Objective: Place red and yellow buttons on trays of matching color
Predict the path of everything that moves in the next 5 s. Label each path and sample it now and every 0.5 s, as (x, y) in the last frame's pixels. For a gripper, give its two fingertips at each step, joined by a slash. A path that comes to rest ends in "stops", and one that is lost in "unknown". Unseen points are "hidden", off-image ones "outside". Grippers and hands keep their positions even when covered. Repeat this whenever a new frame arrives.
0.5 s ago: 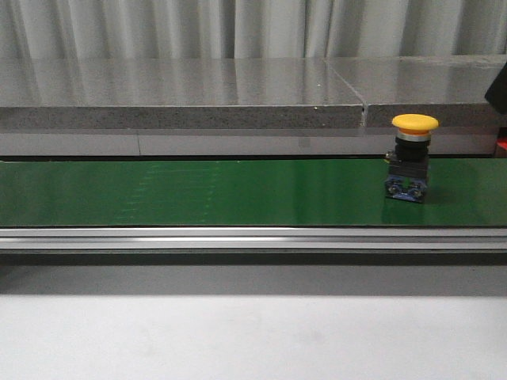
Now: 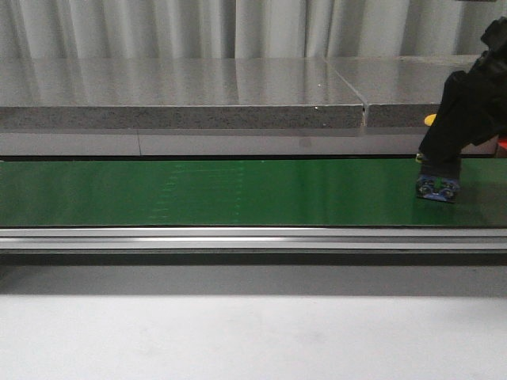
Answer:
robot's right gripper: (453, 154)/(490, 144) (452, 159)/(475, 154) outside outside outside outside outside outside outside outside outside

